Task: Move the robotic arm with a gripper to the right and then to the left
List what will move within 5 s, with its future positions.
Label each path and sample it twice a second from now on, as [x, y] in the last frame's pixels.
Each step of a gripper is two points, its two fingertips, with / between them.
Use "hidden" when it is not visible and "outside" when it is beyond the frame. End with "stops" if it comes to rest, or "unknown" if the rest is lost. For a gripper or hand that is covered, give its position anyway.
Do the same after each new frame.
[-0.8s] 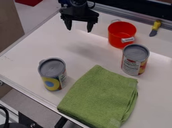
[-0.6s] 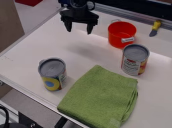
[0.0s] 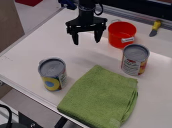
can with white and orange label: [135, 60] [135, 60] [135, 60] [135, 60] [135, 60] [134, 57] [131, 56] [123, 56] [115, 54] [103, 50] [88, 44]
black robot gripper: [76, 45]/[97, 42] [100, 57]/[123, 53] [125, 69]/[150, 66] [144, 80]/[166, 74] [152, 79]/[169, 68] [148, 73]/[160, 60] [141, 70]/[152, 57] [131, 73]/[142, 60] [121, 71]/[133, 58] [109, 64]/[122, 51] [93, 58]/[106, 46]

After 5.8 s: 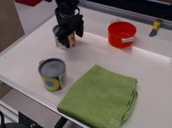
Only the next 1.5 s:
can with white and orange label: [64, 36] [53, 33] [45, 32] [42, 33]
black robot gripper: [68, 48]/[81, 37] [55, 43]/[68, 33] [46, 41]/[60, 31] [44, 43]/[59, 33]

